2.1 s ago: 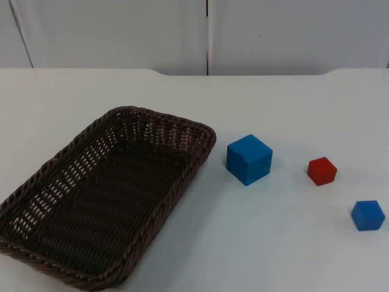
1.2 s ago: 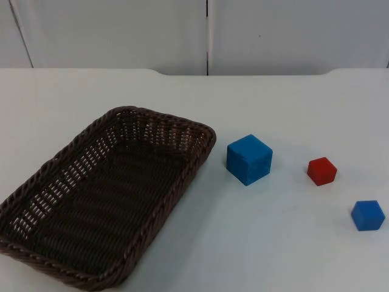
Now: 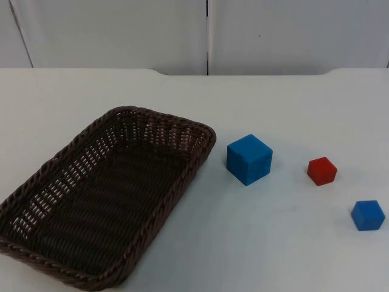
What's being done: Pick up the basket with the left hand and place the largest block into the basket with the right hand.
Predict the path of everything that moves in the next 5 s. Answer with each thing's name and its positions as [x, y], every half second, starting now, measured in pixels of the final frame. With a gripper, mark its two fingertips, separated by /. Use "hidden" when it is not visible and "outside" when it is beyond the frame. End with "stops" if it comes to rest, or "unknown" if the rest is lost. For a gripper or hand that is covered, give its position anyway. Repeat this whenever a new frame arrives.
dark brown wicker basket: [105, 195] [105, 195] [105, 195] [105, 195] [105, 195] [105, 195] [105, 195] [105, 195] [107, 192] [112, 179] [114, 158]
robot's left gripper: outside outside outside outside/[26, 65] outside/[49, 112] [8, 124]/[59, 128] [44, 155]/[85, 162] [54, 182]/[92, 187] [72, 189]/[77, 190] [74, 150]/[80, 149] [73, 108]/[79, 106]

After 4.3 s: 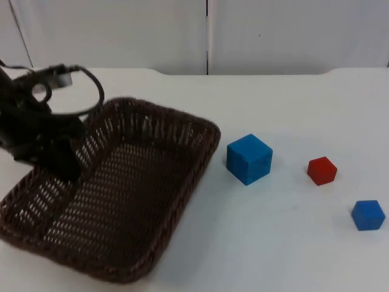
dark brown wicker basket: [111, 188] [113, 166] [116, 145] [94, 142] [78, 142] [77, 139] [77, 140] [77, 142] stops
robot's left gripper: [73, 180]/[79, 180] [71, 116]/[77, 114] [69, 122]/[76, 119] [48, 159]/[55, 155] [20, 148]/[27, 144] [19, 149]/[26, 145] [19, 149]/[26, 145] [19, 151]/[26, 147] stops
robot's right gripper: outside outside outside outside outside outside outside outside outside [338, 57]/outside [271, 112]/[321, 88]

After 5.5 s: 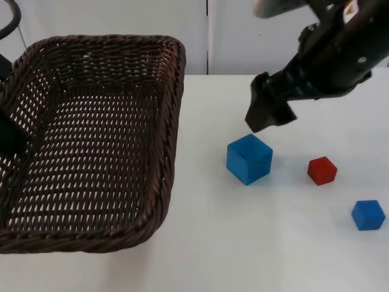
large blue cube: [249, 159] [249, 159] [249, 159] [249, 159] [252, 148] [272, 85] [303, 19] [312, 7] [268, 1] [178, 18] [127, 52]
robot's right gripper: [252, 126]/[298, 101] [229, 154]/[271, 130] [217, 165]/[254, 140] [219, 179]/[249, 158] [227, 171]/[247, 157] [244, 100]/[267, 87] [276, 21]/[303, 8] [282, 13]/outside [242, 9]/outside [133, 32]/[162, 14] [95, 70]/[125, 56]

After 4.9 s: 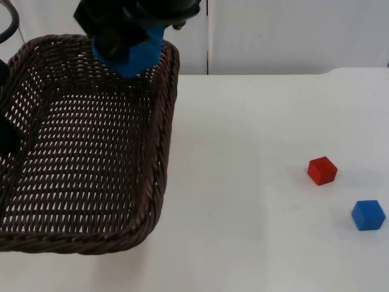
dark brown wicker basket: [69, 144] [68, 146] [68, 147] [68, 149] [67, 150] [75, 151] [112, 153] [148, 156] [177, 167] [185, 171] [186, 177]
large blue cube: [128, 45] [123, 78] [119, 111] [116, 125] [116, 125] [123, 126] [156, 131] [188, 136] [212, 150] [218, 156] [222, 162]
robot's left gripper: [11, 150]/[19, 147] [11, 150]/[19, 147] [10, 151]/[18, 148] [10, 151]/[18, 148] [9, 152]/[17, 149] [9, 152]/[16, 150] [21, 141]/[29, 138] [98, 161]/[105, 158] [138, 169]/[144, 167] [144, 175]/[150, 173] [142, 179]/[159, 173]
robot's right gripper: [96, 56]/[125, 42] [86, 100]/[115, 86] [77, 113]/[118, 91] [86, 71]/[129, 45] outside [175, 31]/[221, 1] [169, 24]/outside [169, 24]/outside [173, 31]/[220, 3] stops

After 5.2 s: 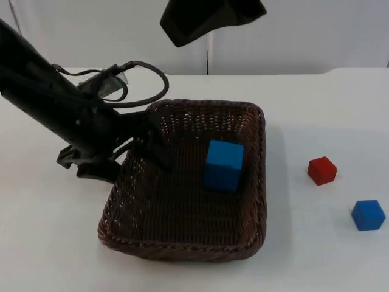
robot's left gripper: [137, 183]/[173, 170] [136, 161]/[177, 146] [117, 127]/[161, 118] [82, 87]/[133, 81] [15, 35]/[75, 32] outside outside outside stops
robot's right gripper: [174, 34]/[221, 5] [173, 26]/outside outside outside [339, 13]/outside outside outside stops

